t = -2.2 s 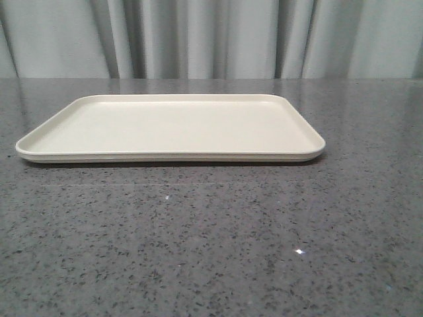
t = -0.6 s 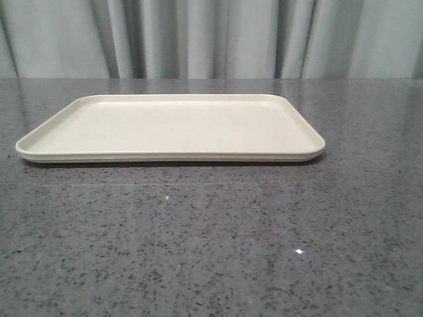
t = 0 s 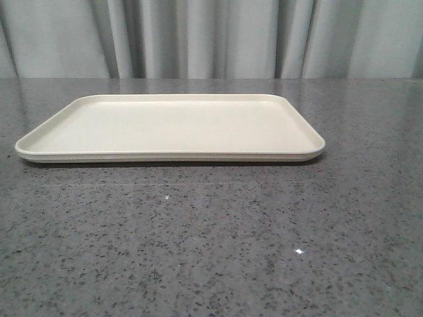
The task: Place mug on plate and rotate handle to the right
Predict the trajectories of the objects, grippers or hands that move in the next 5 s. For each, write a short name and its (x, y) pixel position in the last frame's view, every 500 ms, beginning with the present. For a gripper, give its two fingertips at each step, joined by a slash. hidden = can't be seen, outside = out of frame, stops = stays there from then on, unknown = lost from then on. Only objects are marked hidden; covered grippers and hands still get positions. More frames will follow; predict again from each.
white smiley mug with black handle: hidden hidden hidden hidden hidden hidden hidden hidden (40, 8) (105, 45) (158, 79)

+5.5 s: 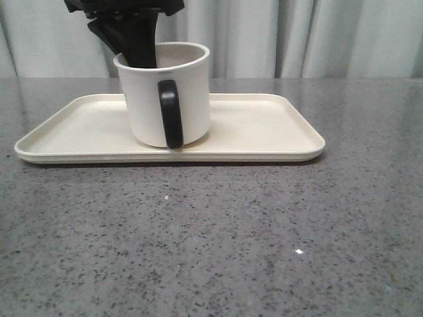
left gripper: (149, 83)/(141, 83) (150, 82)/(140, 82) (159, 85)/(135, 85) outside outside outside outside outside outside outside outside
right gripper: outside outside outside outside outside outside outside outside (192, 10)/(218, 13) (189, 27)/(216, 29) (188, 52)/(214, 52)

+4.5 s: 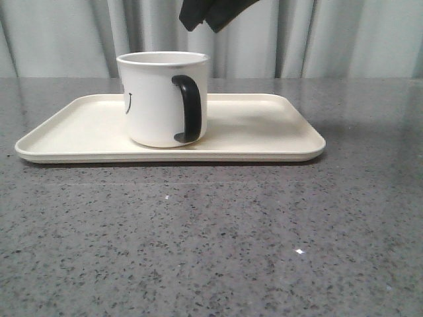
white smiley mug with black handle: (165, 99) (165, 99) (172, 95) (175, 90) (182, 0) (194, 7) (196, 53) (187, 80) (182, 88) (180, 92) (177, 93)
right gripper: (189, 30)/(215, 32) (188, 54)/(214, 54) (192, 90)/(210, 91) (196, 83)/(202, 83) outside outside (186, 54)/(192, 54) (177, 68)/(183, 68) (173, 77)/(178, 77) (170, 81)/(176, 81) (168, 81)/(174, 81)

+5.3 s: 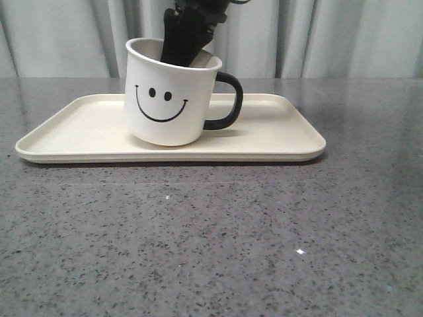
white smiley mug with black handle: (174, 93) (171, 95) (166, 95) (165, 95) (161, 97) (157, 100) stops
right gripper: (165, 81)/(171, 81) (164, 77)/(172, 77) (158, 66)/(169, 67) (155, 66)/(167, 67) outside outside outside outside outside outside outside

